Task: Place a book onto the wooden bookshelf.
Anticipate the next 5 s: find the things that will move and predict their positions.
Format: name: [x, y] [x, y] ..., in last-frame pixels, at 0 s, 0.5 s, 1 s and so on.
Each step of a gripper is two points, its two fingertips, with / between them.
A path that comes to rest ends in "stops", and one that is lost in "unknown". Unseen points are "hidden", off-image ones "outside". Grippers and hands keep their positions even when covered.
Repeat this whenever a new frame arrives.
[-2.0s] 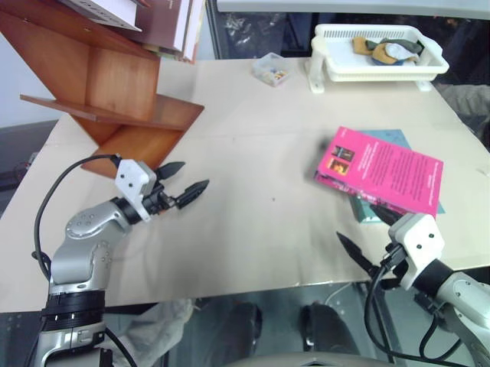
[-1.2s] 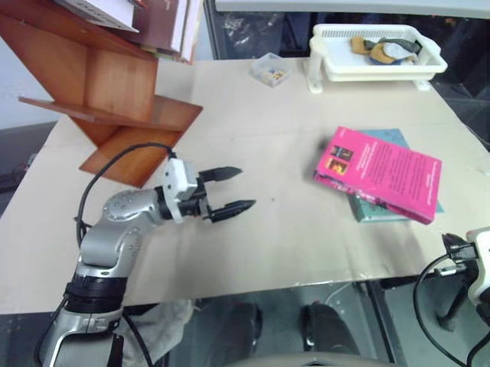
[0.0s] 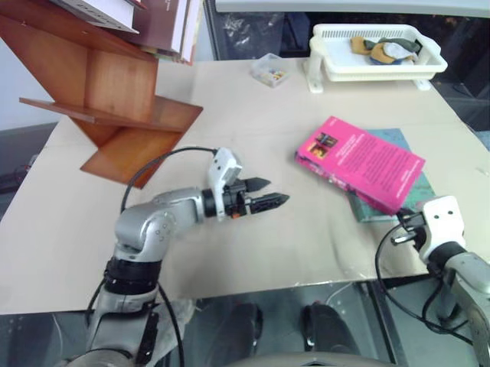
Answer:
pink hardcover book: [360, 164] [360, 164] [360, 164] [361, 164] [363, 163] [364, 162] [364, 161] [359, 147] [350, 123] [314, 90] [214, 112]
left gripper: [270, 182]/[289, 197] [288, 183]/[307, 188] [305, 185]/[324, 178] [328, 183]/[348, 168] [322, 178]/[339, 162] [322, 174]/[335, 157] [331, 173]/[339, 160] [327, 159]/[336, 149] [318, 138]/[327, 130] [271, 114]/[279, 118] [172, 99]/[172, 124]
right gripper: [397, 213]/[401, 208] [387, 212]/[403, 205] [377, 212]/[405, 201] [369, 209]/[407, 195] [368, 204]/[405, 189] [369, 203]/[407, 187] [372, 206]/[411, 192] [371, 205]/[411, 193] [368, 202]/[407, 191] [364, 199]/[402, 185] [346, 186]/[375, 167]

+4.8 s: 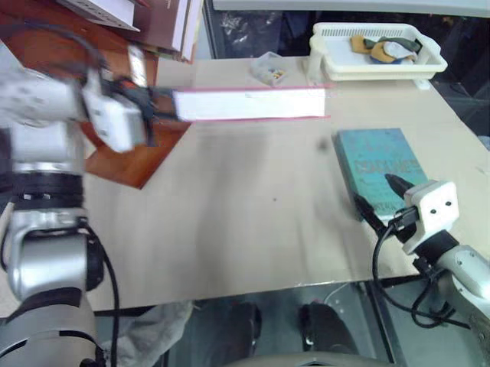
pink hardcover book: [249, 106] [162, 122] [128, 106] [94, 90] [91, 81] [126, 85] [173, 72] [323, 86] [381, 160] [377, 165] [375, 164]
left gripper: [208, 96]/[210, 119] [118, 105]/[116, 132] [90, 90]/[87, 119] [61, 75]/[58, 105] [60, 69]/[59, 99] [93, 84]/[98, 109] [144, 99]/[158, 114] [295, 119]/[303, 115] [352, 183]/[361, 176] [345, 177]/[360, 161] [336, 165]/[349, 142]
right gripper: [354, 193]/[385, 175] [334, 174]/[360, 154] [319, 164]/[345, 140] [304, 153]/[329, 127] [297, 149]/[321, 122] [298, 151]/[322, 124] [307, 154]/[332, 128] [364, 174]/[400, 151] [387, 183]/[428, 165] [387, 203]/[429, 187] [376, 203]/[417, 192]

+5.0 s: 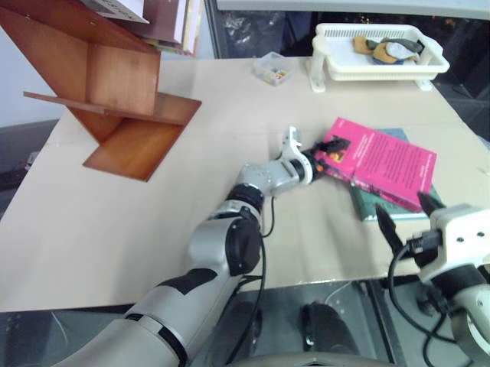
pink hardcover book: [375, 164] [375, 159] [377, 158] [375, 155] [371, 154] [367, 154] [367, 154] [369, 156] [379, 154] [390, 155] [375, 149]
left gripper: [336, 165]/[349, 142] [331, 159]/[344, 134] [330, 155]/[343, 130] [324, 149]/[334, 124] [312, 145]/[320, 122] [308, 162]/[317, 139] [312, 171]/[323, 148] [324, 164]/[334, 143] [337, 156]/[344, 140] [346, 152]/[354, 140] [333, 146]/[339, 134]
right gripper: [376, 203]/[417, 192] [360, 187]/[399, 177] [352, 184]/[389, 177] [348, 189]/[385, 182] [340, 187]/[380, 179] [339, 195]/[381, 186] [341, 202]/[383, 191] [340, 199]/[382, 188] [340, 197]/[382, 187] [345, 199]/[386, 189] [348, 202]/[392, 193]

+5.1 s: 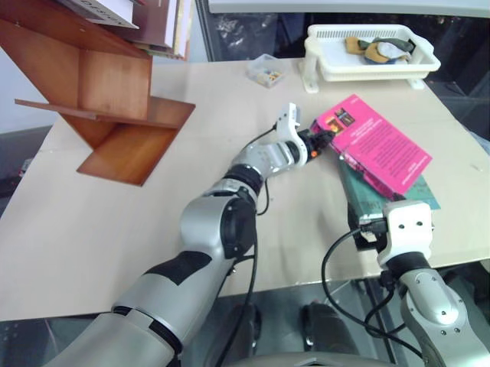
pink hardcover book: [371, 148] [370, 156] [369, 159] [367, 158] [365, 156] [364, 156] [364, 156] [364, 156] [370, 151] [379, 143] [331, 126]
left gripper: [330, 144]/[335, 132] [320, 151]/[329, 137] [317, 161]/[331, 146] [316, 167]/[332, 153] [316, 171]/[331, 157] [321, 171]/[334, 155] [326, 169]/[337, 154] [331, 167]/[339, 152] [337, 161]/[344, 149] [343, 154]/[350, 142] [292, 135]/[300, 132]
right gripper: [348, 203]/[394, 193] [372, 206]/[395, 201] [389, 209]/[398, 206] [383, 206]/[389, 204] [366, 210]/[379, 207] [348, 213]/[379, 205] [344, 206]/[382, 196] [341, 199]/[385, 187] [340, 195]/[386, 184] [341, 192]/[387, 181] [328, 189]/[368, 171]

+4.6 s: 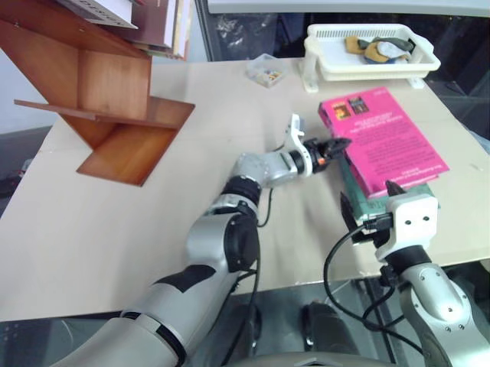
pink hardcover book: [381, 141] [319, 122] [256, 102] [183, 85] [107, 69] [97, 79] [89, 95] [80, 97] [82, 96] [85, 93] [76, 92]
left gripper: [344, 152]/[351, 141] [279, 131]/[287, 130] [214, 109]/[223, 119] [146, 79]/[152, 96] [73, 52]/[75, 70] [60, 62]/[64, 84] [44, 75]/[60, 116] outside [176, 159]/[184, 147] [174, 129]/[175, 114] [144, 103]/[144, 82]
right gripper: [341, 191]/[387, 180] [325, 188]/[363, 168] [309, 185]/[339, 156] [290, 183]/[314, 147] [276, 183]/[296, 146] [270, 178]/[292, 139] [267, 173]/[290, 135] [272, 176]/[293, 139] [276, 179]/[298, 142] [278, 175]/[303, 139] [279, 175]/[304, 139]

